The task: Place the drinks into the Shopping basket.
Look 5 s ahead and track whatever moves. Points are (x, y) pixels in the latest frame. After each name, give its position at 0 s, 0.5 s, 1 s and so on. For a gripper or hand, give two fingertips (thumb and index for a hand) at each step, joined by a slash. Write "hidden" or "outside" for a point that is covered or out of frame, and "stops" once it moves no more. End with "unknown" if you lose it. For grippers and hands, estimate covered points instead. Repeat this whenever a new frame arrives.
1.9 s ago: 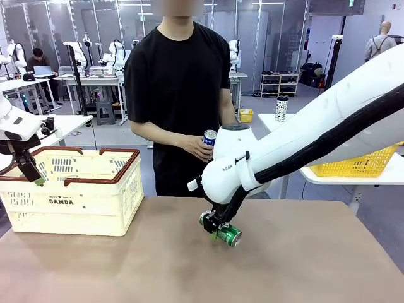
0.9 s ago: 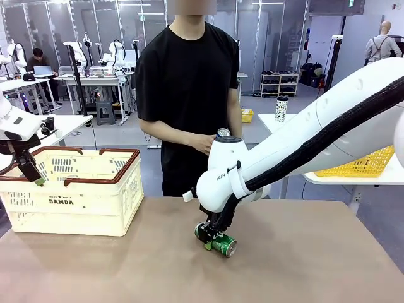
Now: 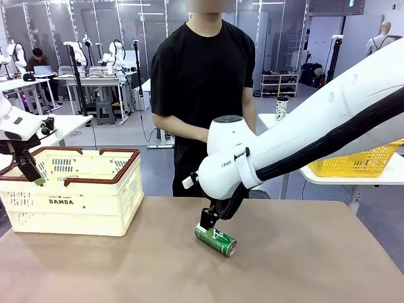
blue Pocari Sweat can: hidden (235, 139) (237, 140) (238, 141) (239, 145) (240, 155) (238, 183) (233, 210) (232, 215) stops
hand on the left: (229, 134)/(237, 141) (232, 134)/(241, 141) (233, 135)/(242, 142) (235, 135)/(243, 143) (236, 140)/(244, 147) (236, 149)/(243, 156) (234, 175)/(240, 184) (228, 199)/(233, 212) (224, 200)/(227, 212) (221, 195)/(222, 205) (217, 191)/(216, 198)
hand on the right: outside outside outside outside (252, 177)/(257, 182) (254, 177)/(258, 182) (252, 175)/(257, 180) (250, 171)/(256, 175) (255, 165)/(260, 169) (261, 158)/(265, 162) (266, 151)/(270, 155)
robot's left gripper: (40, 182)/(32, 162) (40, 182)/(32, 162) (39, 182)/(32, 162) (40, 182)/(32, 162) (48, 179)/(42, 158) (96, 183)/(103, 157) (97, 186)/(106, 160) (144, 193)/(153, 167) (172, 205)/(180, 183) (150, 195)/(161, 172) (105, 209)/(119, 183)
robot's right gripper: (227, 218)/(210, 233) (262, 206)/(244, 224) (328, 211)/(317, 231) (342, 217)/(333, 236) stops

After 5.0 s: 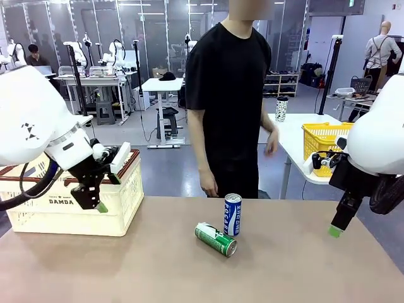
blue Pocari Sweat can: hidden hidden hidden (311, 105) (271, 136) (256, 161) (247, 168) stops
hand on the left: (217, 191)/(216, 198) (207, 192)/(204, 197) (196, 192)/(193, 197) (222, 174)/(217, 180) (224, 174)/(218, 180) (179, 194)/(175, 199) (169, 193)/(165, 200) (166, 193)/(162, 200) (165, 194)/(161, 200) (167, 195)/(163, 201) (170, 195)/(165, 202)
hand on the right: (266, 151)/(270, 155) (304, 142)/(309, 146) (341, 133)/(348, 136) (315, 104)/(328, 98) (280, 129)/(283, 138) (262, 159)/(265, 171) (246, 172)/(254, 175) stops
robot's left gripper: (105, 209)/(119, 183) (106, 213)/(120, 186) (136, 203)/(150, 178) (168, 211)/(184, 189) (171, 211)/(187, 190) (178, 214)/(194, 193) (202, 228)/(219, 208) (204, 231)/(223, 214) (205, 237)/(224, 221) (204, 241)/(222, 226) (206, 247)/(223, 231)

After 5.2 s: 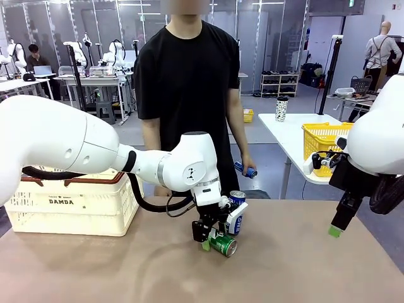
green drink can: (216, 240) (216, 240) (215, 240) (215, 239) (203, 220) (192, 202) (185, 192) (185, 193) (168, 171) (141, 155) (114, 150)
robot's left gripper: (208, 247)/(224, 232) (210, 248)/(223, 236) (214, 244)/(219, 239) (211, 244)/(221, 234) (197, 236)/(210, 226) (184, 207)/(197, 197) (177, 196)/(189, 185) (177, 199)/(190, 189) (168, 179)/(178, 168) (131, 151)/(137, 140) (107, 147)/(110, 136)

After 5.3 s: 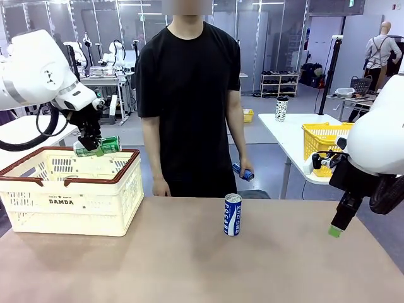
green drink can: (97, 147) (98, 152) (98, 153) (101, 163) (110, 174) (110, 183) (110, 193) (109, 200) (107, 202) stops
blue Pocari Sweat can: (243, 172) (243, 172) (244, 172) (243, 173) (243, 173) (244, 172) (248, 173) (253, 174) (259, 176) (264, 177) (270, 177)
hand on the left: (170, 196)/(165, 201) (170, 196)/(165, 201) (170, 196)/(165, 201) (169, 196)/(165, 201) (169, 196)/(165, 201) (171, 196)/(167, 201) (175, 195)/(170, 200) (178, 195)/(172, 199) (181, 195)/(176, 198) (187, 194)/(182, 198) (194, 193)/(189, 197)
hand on the right: (241, 177)/(250, 179) (241, 177)/(250, 179) (242, 177)/(251, 180) (241, 177)/(250, 181) (241, 177)/(250, 181) (242, 177)/(251, 180) (246, 177)/(255, 180) (250, 178)/(260, 181) (256, 180)/(266, 183) (261, 181)/(271, 184) (266, 181)/(276, 184)
robot's left gripper: (101, 154)/(103, 144) (101, 159)/(103, 148) (101, 161)/(103, 151) (101, 169)/(106, 160) (110, 179)/(115, 170) (110, 187)/(114, 178) (109, 195)/(114, 187) (111, 201)/(116, 193) (107, 202)/(115, 189) stops

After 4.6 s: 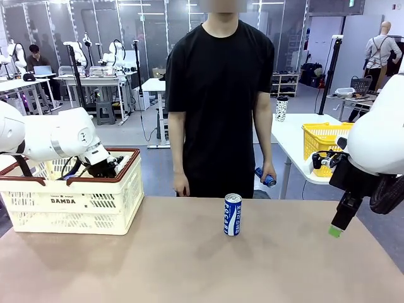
blue Pocari Sweat can: (265, 177) (270, 177) (271, 177) (268, 177) (279, 167) (283, 162) (286, 158) (287, 158) (286, 170) (286, 205) (284, 215)
hand on the left: (189, 194)/(183, 198) (195, 192)/(190, 196) (197, 190)/(191, 195) (193, 192)/(187, 196) (189, 195)/(184, 199) (188, 196)/(182, 200) (187, 196)/(181, 201) (187, 196)/(182, 201) (184, 196)/(179, 200) (179, 195)/(174, 199) (178, 194)/(172, 198)
hand on the right: (262, 181)/(272, 184) (266, 181)/(277, 184) (266, 181)/(277, 184) (264, 182)/(275, 184) (286, 162)/(288, 174) (292, 155)/(292, 171) (295, 151)/(293, 170) (295, 150)/(295, 168) (290, 162)/(295, 176) (277, 195)/(296, 208) (274, 207)/(294, 220)
robot's left gripper: (106, 202)/(115, 188) (106, 202)/(115, 189) (104, 193)/(113, 179) (86, 174)/(97, 159) (78, 166)/(94, 148) (75, 174)/(95, 155) (76, 173)/(95, 154) (121, 163)/(140, 143) (170, 168)/(187, 151) (174, 167)/(192, 151) (201, 185)/(218, 167)

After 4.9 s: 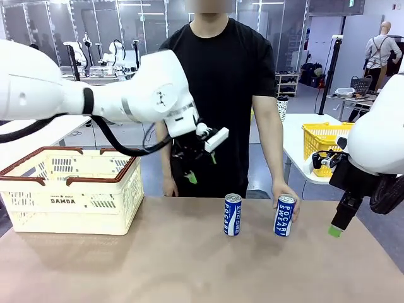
hand on the left: (177, 194)/(172, 198) (178, 194)/(172, 198) (186, 195)/(181, 199) (208, 192)/(205, 198) (211, 188)/(208, 194) (200, 186)/(195, 191) (186, 187)/(181, 192) (175, 188)/(171, 193) (169, 189)/(164, 193) stops
hand on the right: (275, 206)/(294, 220) (270, 208)/(291, 220) (248, 185)/(252, 188) (256, 169)/(262, 175) (257, 172)/(263, 178) (259, 175)/(265, 181) (247, 179)/(252, 185) (238, 175)/(243, 180) (231, 172)/(236, 178) (227, 171)/(232, 177) (228, 171)/(233, 177)
robot's left gripper: (194, 180)/(212, 162) (206, 187)/(222, 170) (177, 187)/(195, 168) (154, 204)/(172, 183) (156, 206)/(174, 184) (180, 192)/(196, 170) (211, 195)/(225, 175) (220, 200)/(235, 182) (225, 207)/(239, 191) (224, 211)/(239, 195) (226, 213)/(240, 198)

